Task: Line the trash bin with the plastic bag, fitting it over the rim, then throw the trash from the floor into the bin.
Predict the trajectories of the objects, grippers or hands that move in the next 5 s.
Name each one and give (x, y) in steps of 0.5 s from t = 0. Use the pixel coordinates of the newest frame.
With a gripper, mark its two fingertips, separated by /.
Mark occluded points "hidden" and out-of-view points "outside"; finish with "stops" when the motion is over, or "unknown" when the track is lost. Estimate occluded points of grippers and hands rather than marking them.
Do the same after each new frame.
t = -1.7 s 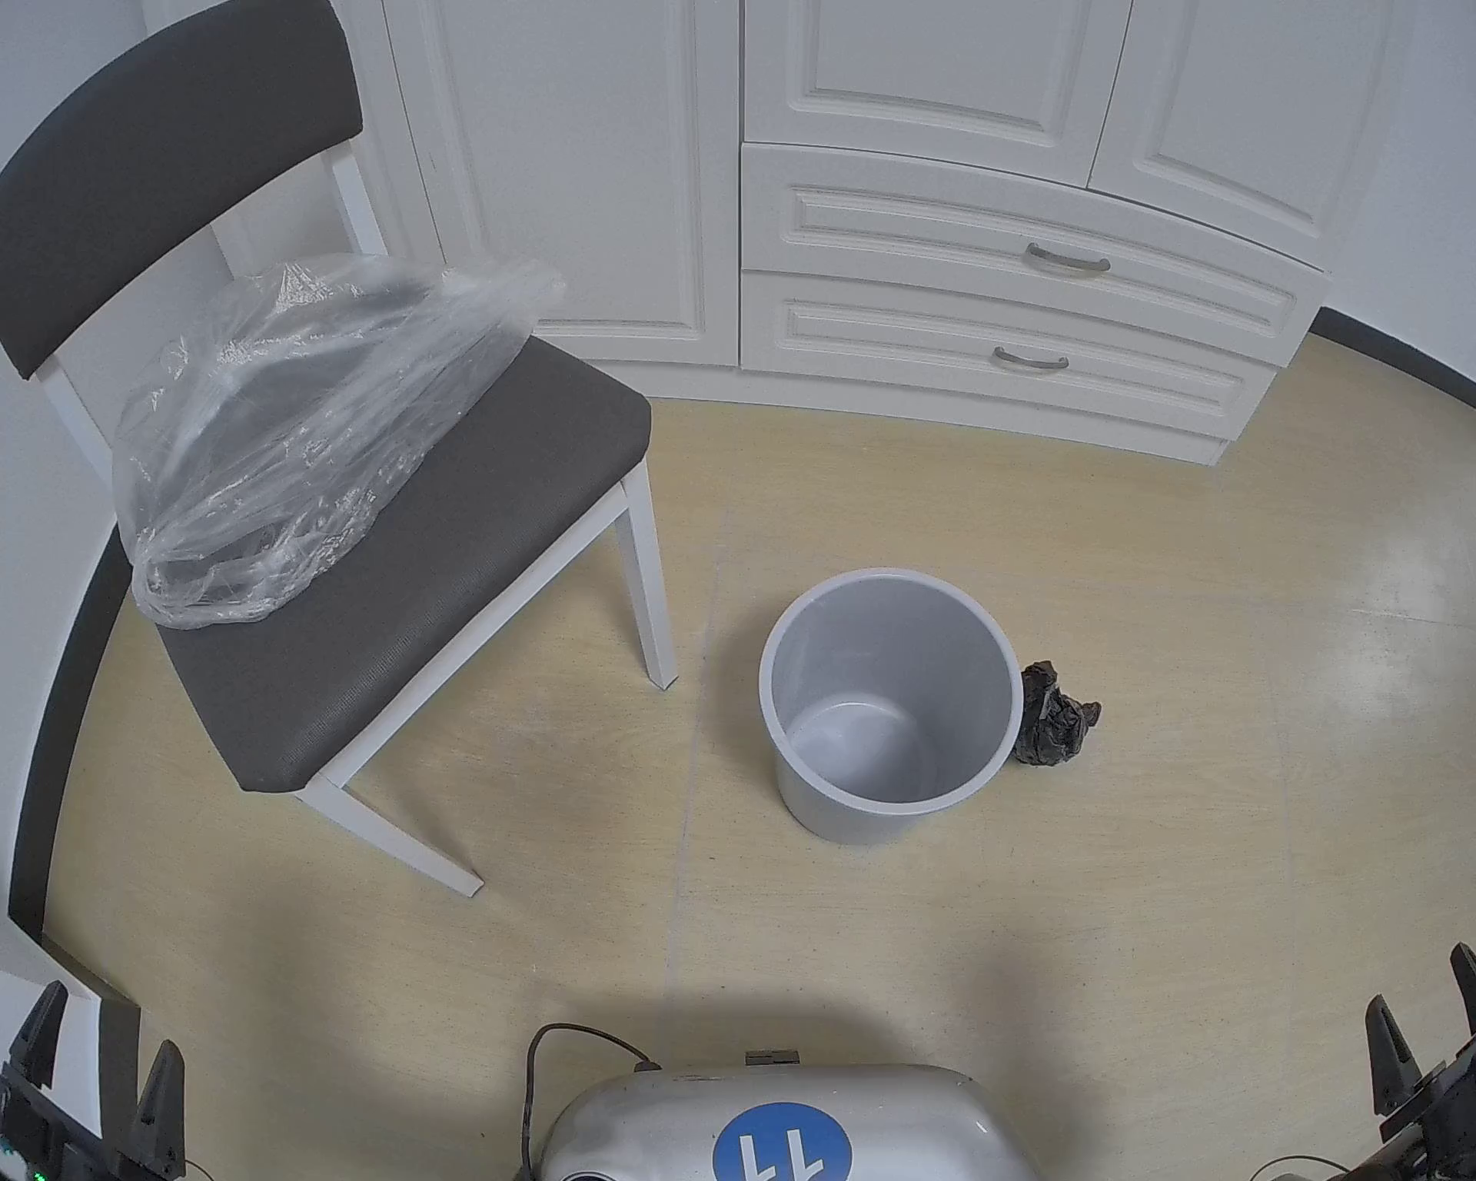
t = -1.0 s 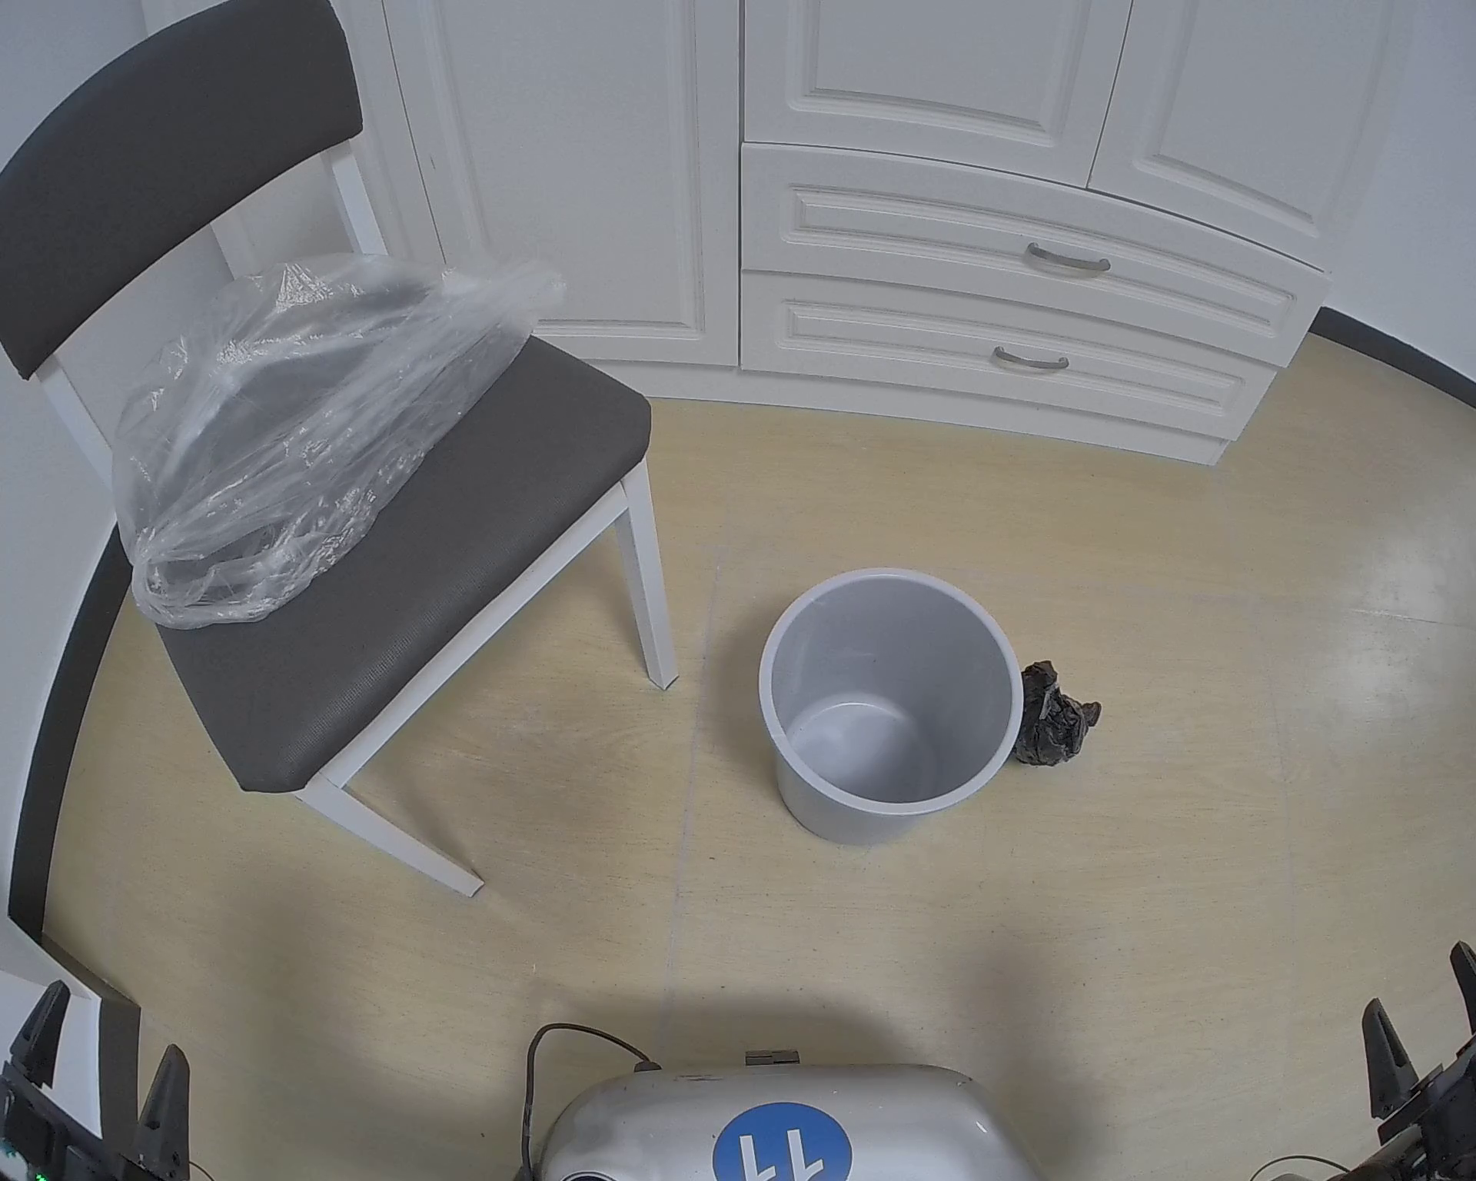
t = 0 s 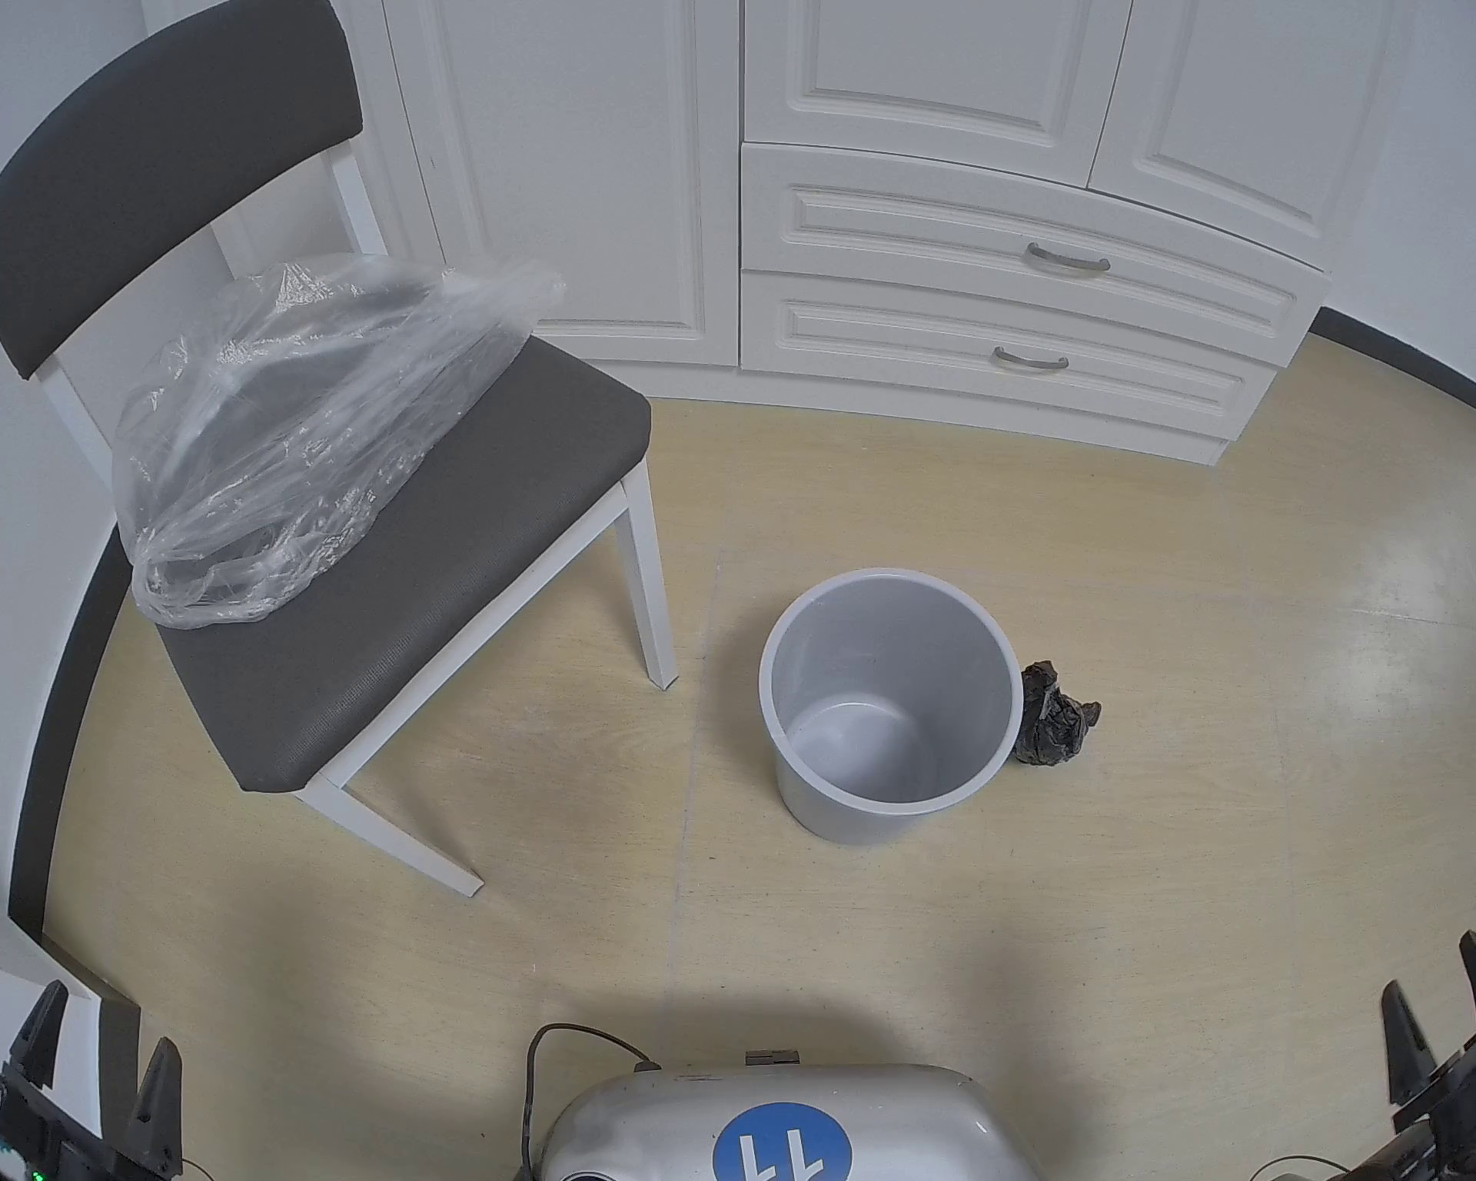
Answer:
robot's left gripper: (65, 989)/(168, 1041) (57, 984)/(156, 1031) outside/(79, 991) outside/(44, 840) outside/(94, 737) (17, 719)/(123, 719) (42, 692)/(139, 680) (58, 636)/(147, 595) (73, 643)/(158, 594) (51, 662)/(134, 623) (77, 650)/(163, 605)
robot's right gripper: (1398, 981)/(1468, 935) (1452, 935)/outside (1457, 913)/outside outside (1456, 620)/outside (1425, 616)/outside stops

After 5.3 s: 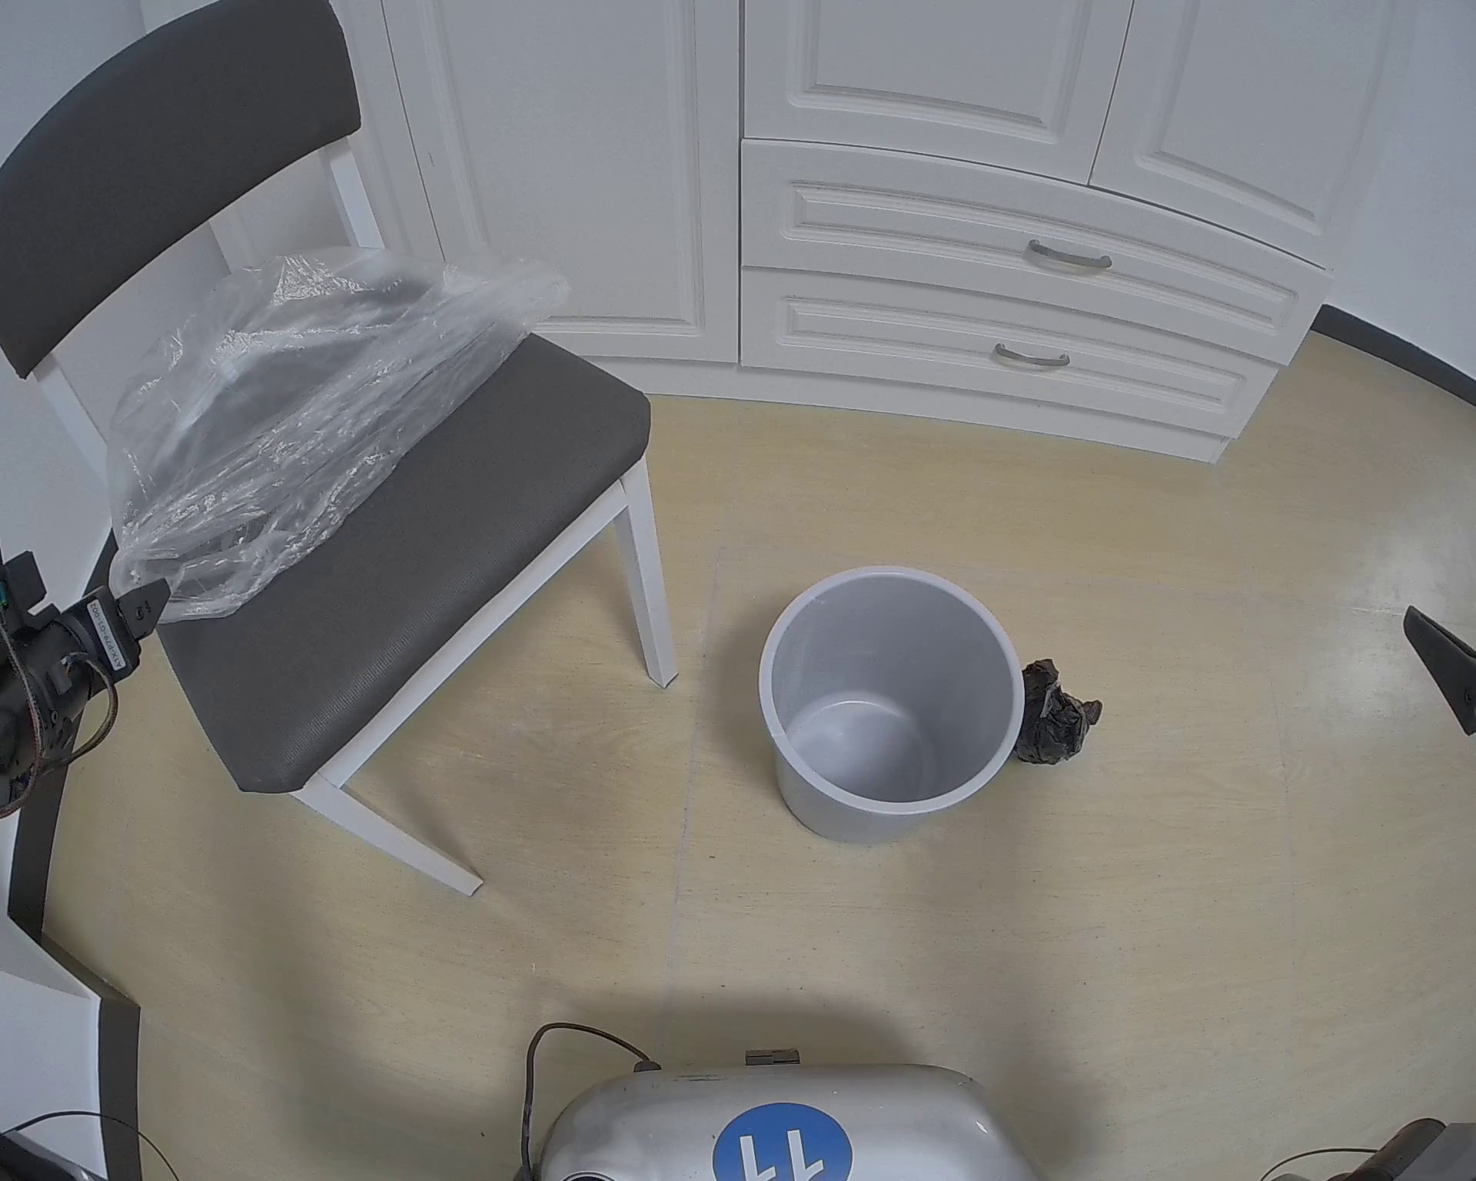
clear plastic bag: (311, 417) (311, 416) (311, 414) (309, 415) (302, 420) (310, 459) (328, 520) (346, 581) (363, 735) (381, 888) (341, 854)
robot's left gripper: (76, 641)/(161, 592) (73, 645)/(155, 590) (68, 619)/(146, 558) (106, 605)/(117, 596) (115, 589)/(120, 585) (143, 573)/(148, 569) (160, 474)/(164, 469) (107, 590)/(108, 590) (77, 737)/(73, 744) (35, 753)/(30, 761) (24, 761)/(18, 769)
robot's right gripper: (1414, 615)/outside (1413, 616)/outside (1411, 618)/outside (1410, 619)/outside (1400, 625)/(1468, 600) (1378, 601)/(1456, 585) (1301, 636)/(1388, 619) (1202, 720)/(1298, 683) (1091, 854)/(1195, 794) (946, 941)/(1069, 868) (759, 957)/(900, 891)

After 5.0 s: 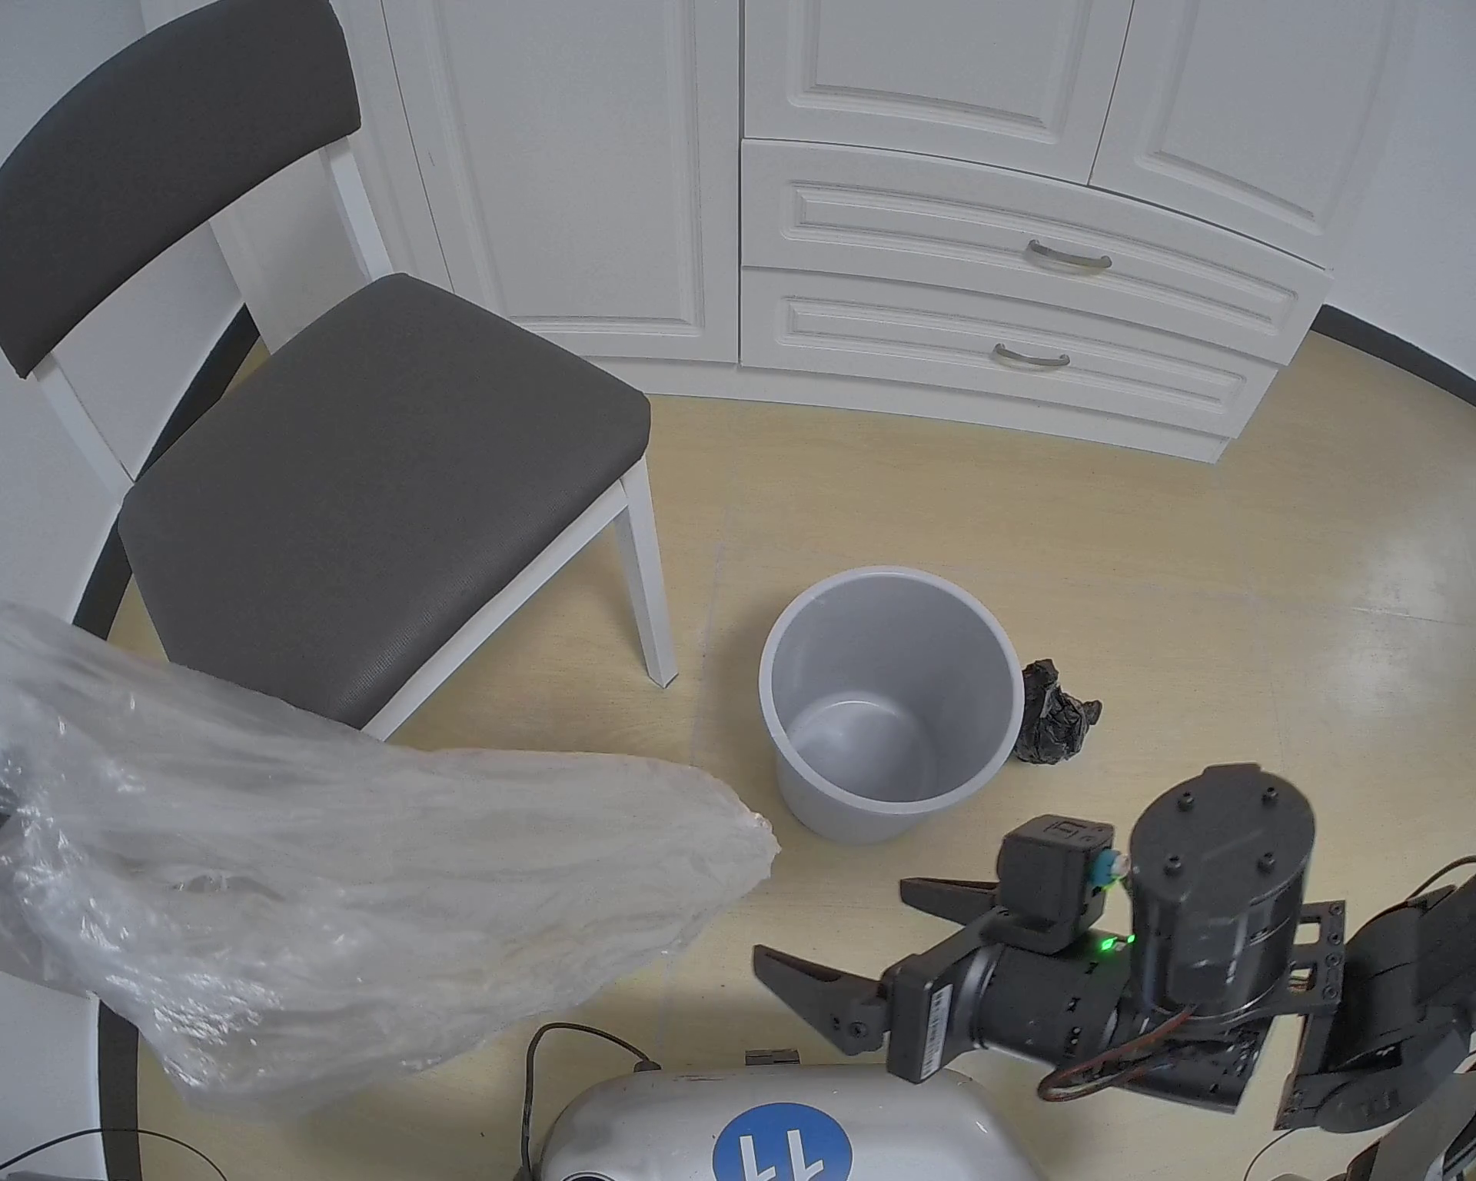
clear plastic bag: (341, 854) (341, 830) (345, 853) (346, 891) (334, 896) (316, 892) (303, 913) (293, 936) (298, 909) (308, 881) (315, 873)
robot's left gripper: (24, 761)/(18, 769) (12, 760)/(7, 769) (15, 764)/(10, 773) (15, 763)/(9, 771) (14, 763)/(8, 772) (16, 765)/(10, 774) (23, 787)/(18, 796) (22, 790)/(16, 799) (13, 779)/(7, 788) stops
robot's right gripper: (759, 957)/(900, 891) (765, 866)/(911, 827) (796, 696)/(941, 700) (755, 967)/(897, 895) (769, 930)/(912, 865) (653, 936)/(795, 890) (615, 974)/(758, 916) (606, 1026)/(736, 971) (613, 1037)/(732, 999) (549, 926)/(686, 883) (595, 880)/(722, 845)

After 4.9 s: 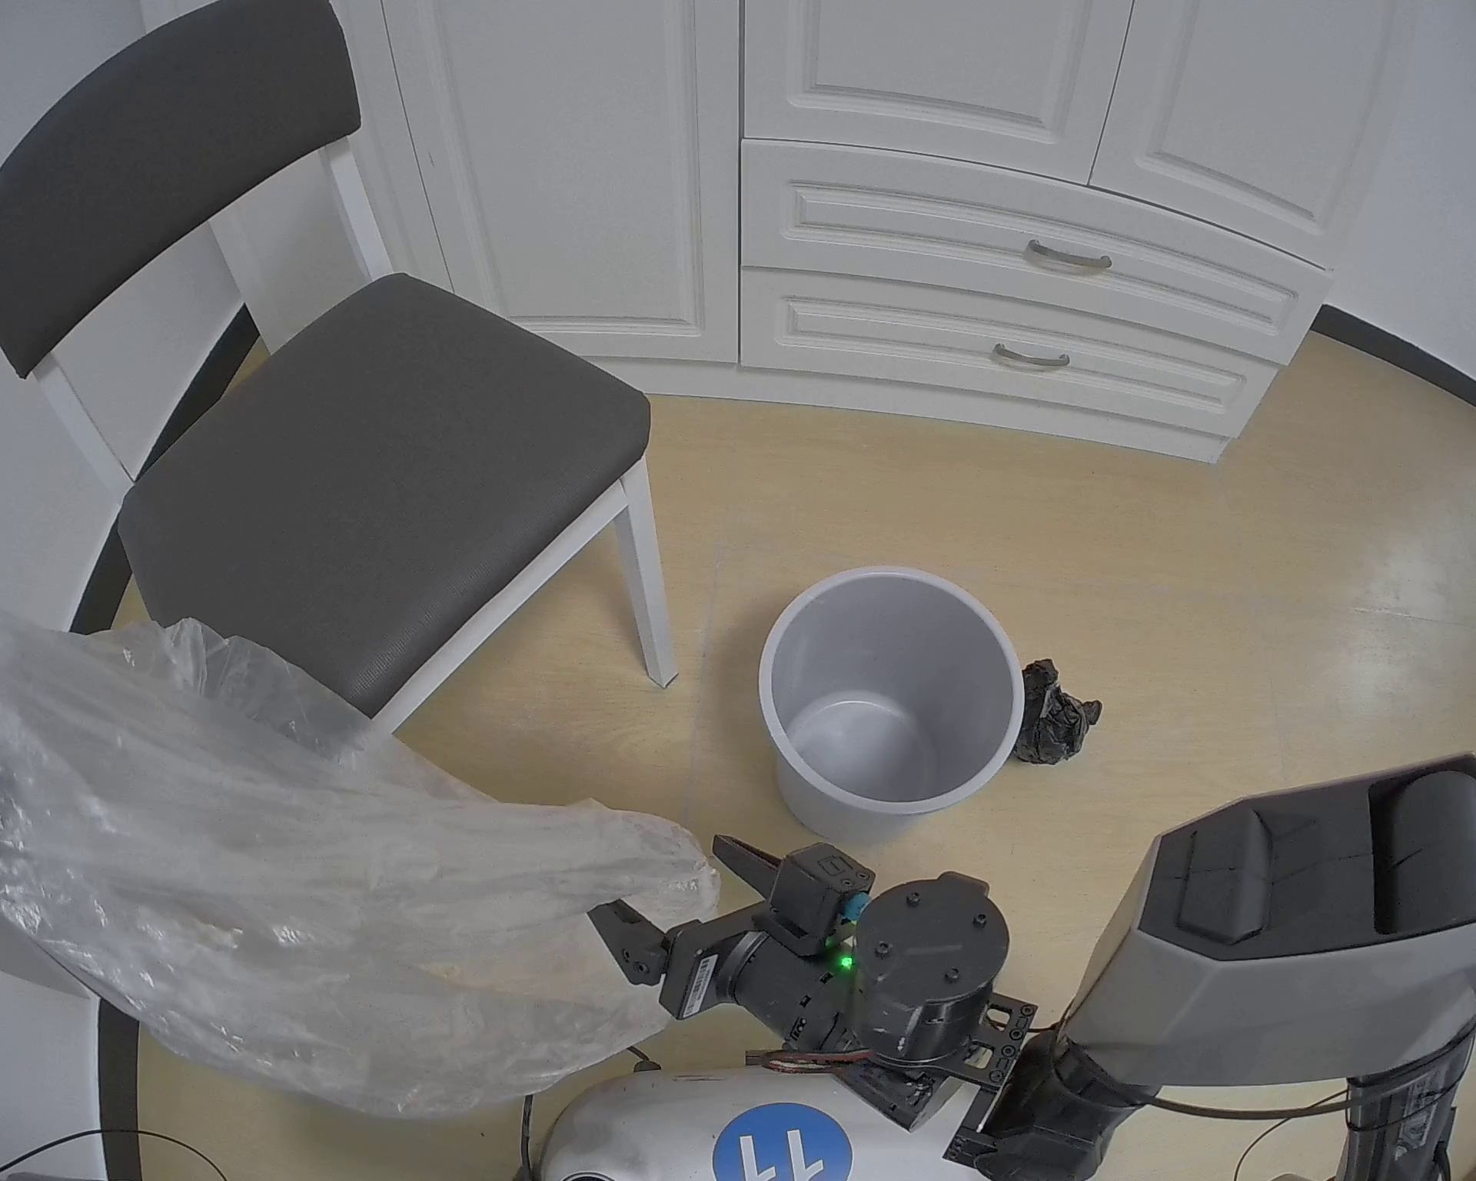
clear plastic bag: (314, 872) (318, 877) (314, 883) (312, 900) (342, 886) (394, 851) (445, 817) (532, 782) (598, 734) (629, 735) (647, 704)
robot's left gripper: (10, 774)/(4, 783) (4, 770)/outside (4, 771)/outside (2, 770)/outside (2, 769)/outside (36, 774)/(30, 783) (135, 796)/(132, 805) (249, 788)/(252, 793) (245, 751)/(253, 755) (250, 770)/(257, 774) (207, 697)/(214, 699)
robot's right gripper: (587, 880)/(717, 844) (603, 888)/(727, 854) (598, 902)/(718, 873) (592, 930)/(703, 907) (630, 926)/(663, 920) (685, 832)/(691, 830) (785, 706)/(792, 705) (858, 640)/(865, 640) (930, 573)/(937, 573) (1004, 611)/(1012, 608) (1087, 665)/(1095, 660)

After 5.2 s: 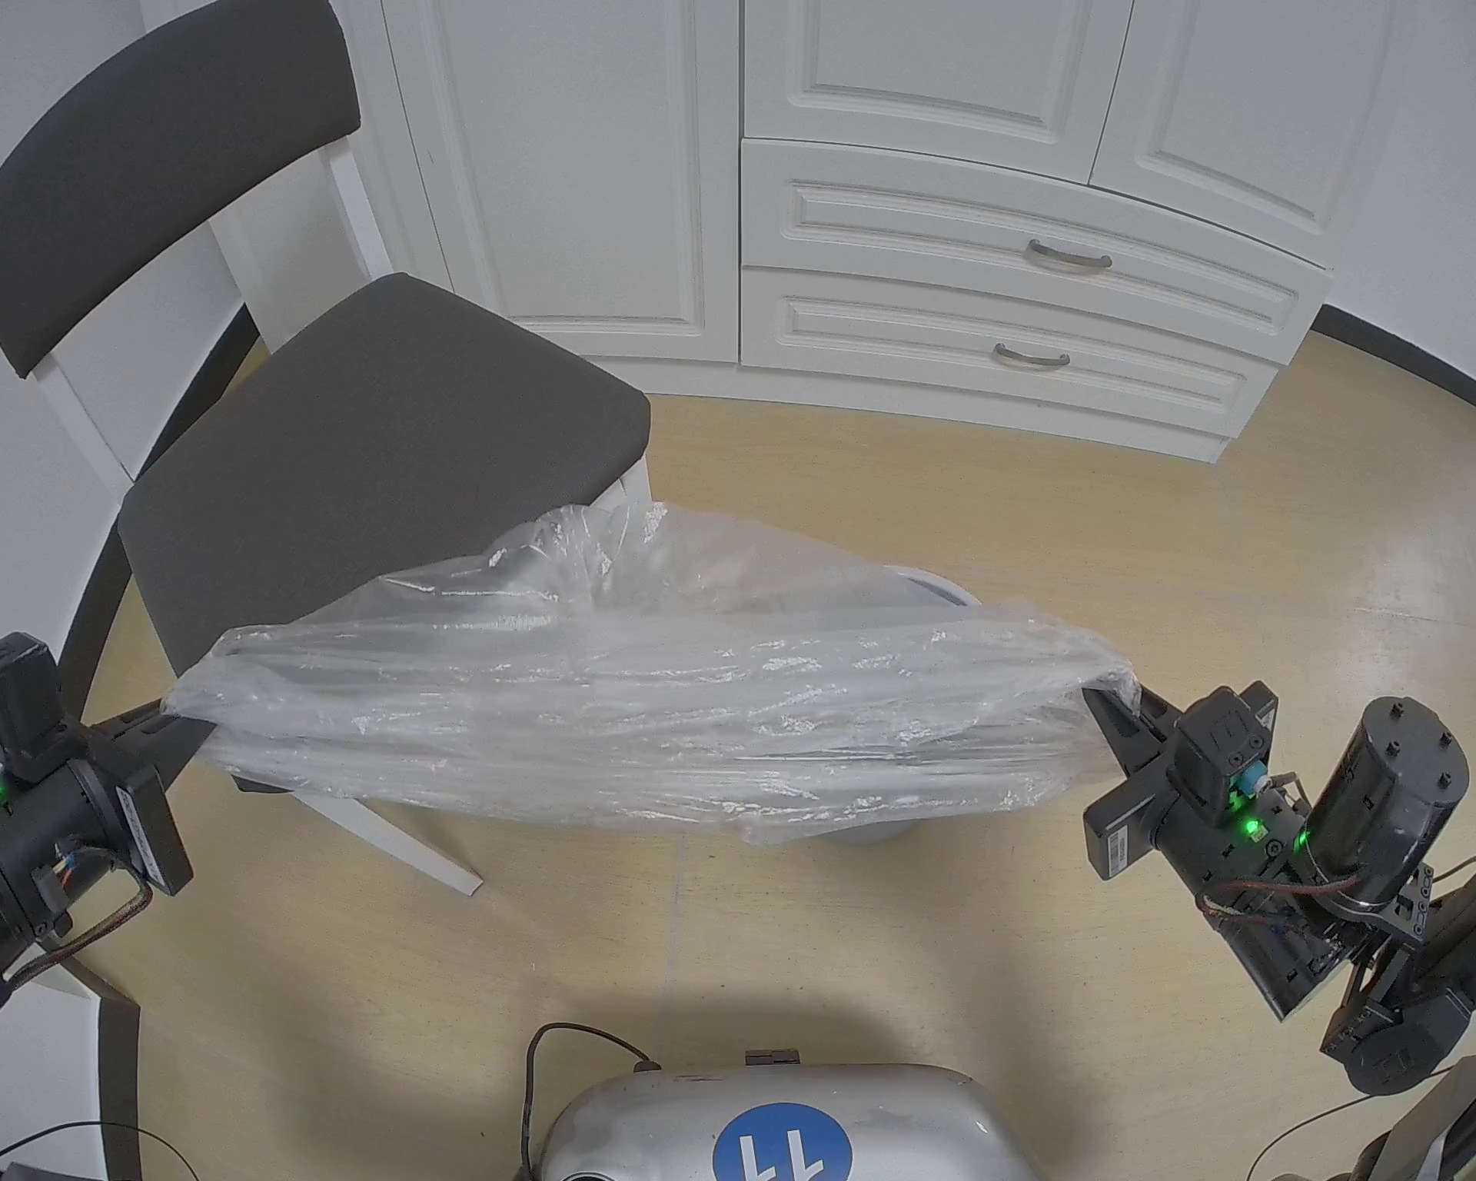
clear plastic bag: (653, 687) (663, 699) (674, 710) (692, 709) (717, 701) (752, 690) (802, 677) (876, 662) (927, 641) (936, 639) (952, 639)
robot's left gripper: (208, 699)/(215, 702) (198, 696)/(204, 699) (201, 695)/(207, 697) (255, 668)/(262, 671) (350, 637)/(357, 642) (508, 608)/(517, 611) (678, 607)/(688, 609) (769, 586)/(779, 587) (835, 548)/(844, 547) (855, 571)/(864, 571) (830, 547)/(838, 545)
robot's right gripper: (1094, 681)/(1102, 676) (1114, 703)/(1121, 698) (1141, 705)/(1148, 699) (1166, 684)/(1173, 679) (1134, 628)/(1141, 624) (1056, 683)/(1064, 677) (1066, 673)/(1074, 668) (1155, 637)/(1161, 633) (1182, 635)/(1188, 631) (1157, 602)/(1163, 598) (1076, 652)/(1082, 650)

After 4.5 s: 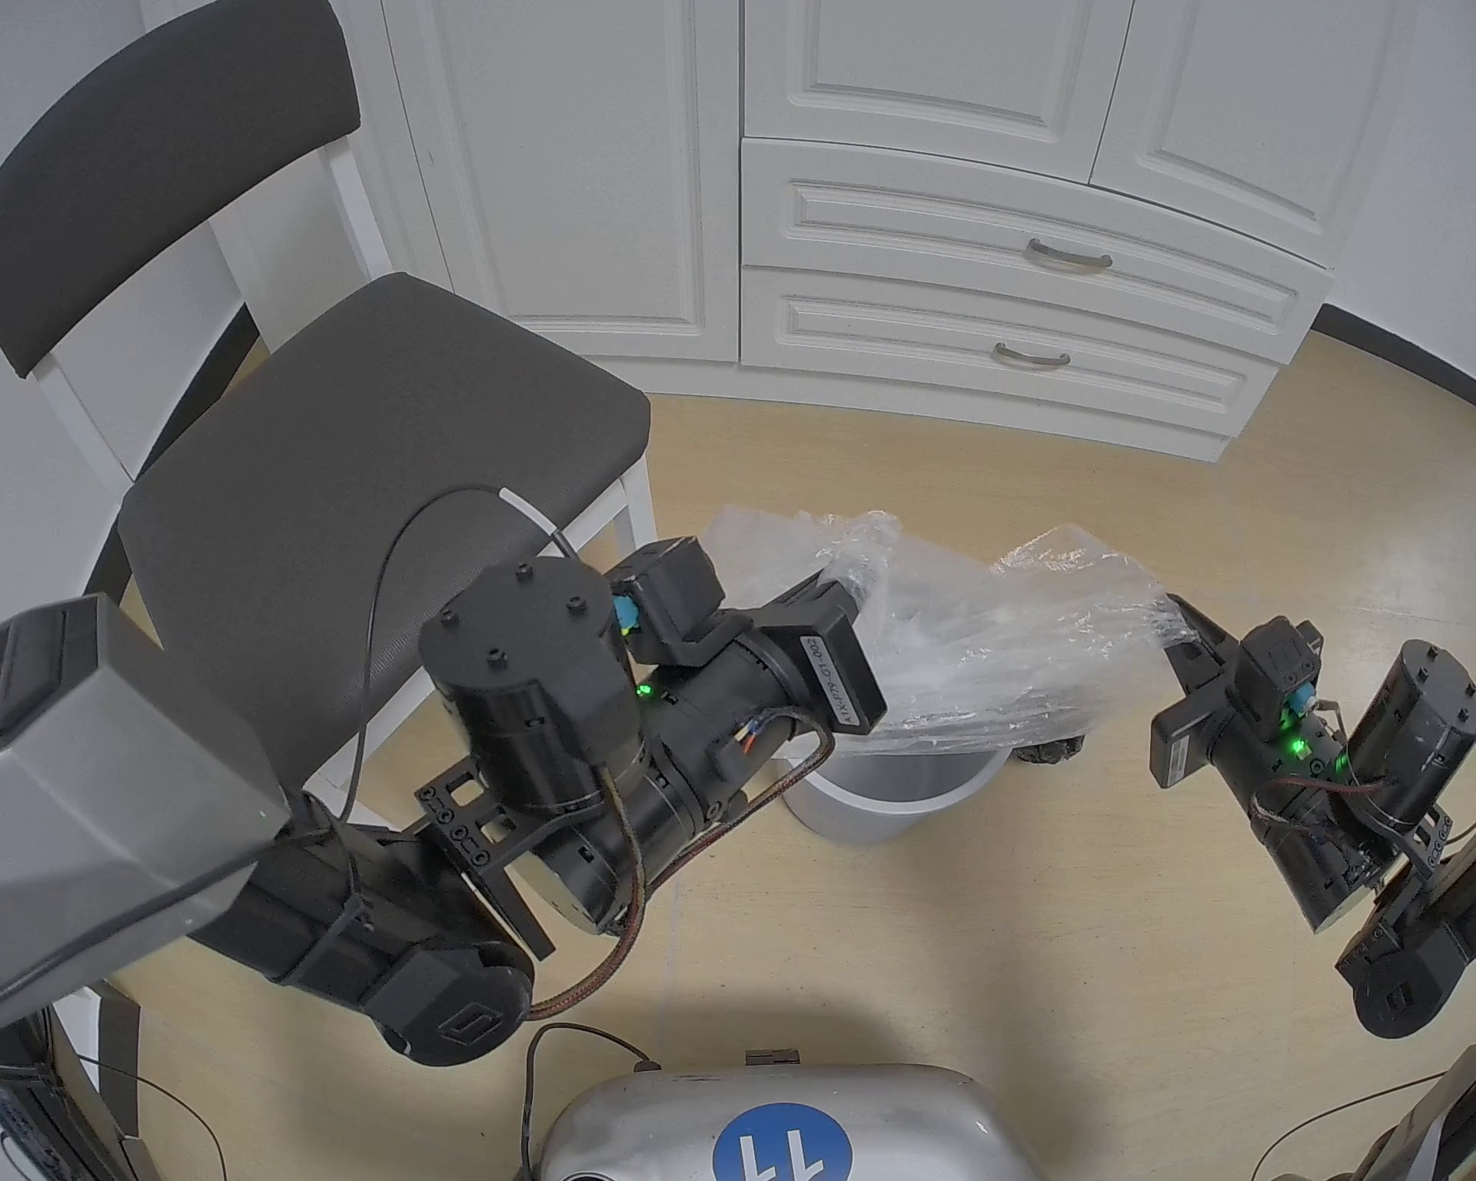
clear plastic bag: (936, 639) (952, 639) (963, 634) (958, 625) (952, 665) (937, 682) (899, 685) (866, 700) (864, 704) (871, 691) (879, 676)
robot's left gripper: (855, 571)/(864, 571) (830, 547)/(838, 545) (814, 532)/(821, 529) (817, 570)/(824, 567) (837, 627)/(843, 625) (799, 645)/(804, 642) (780, 666)/(785, 663) (751, 650)/(756, 648) (721, 675)/(727, 674) (572, 693)/(579, 694) (563, 707)/(570, 707)
robot's right gripper: (1157, 602)/(1163, 598) (1076, 652)/(1082, 650) (1146, 558)/(1151, 558) (1124, 548)/(1129, 547) (1116, 581)/(1121, 580) (1105, 591)/(1110, 591) (1017, 599)/(1022, 599) (911, 687)/(916, 687) (989, 659)/(993, 659) (1093, 632)/(1098, 632) (1121, 658)/(1125, 657)

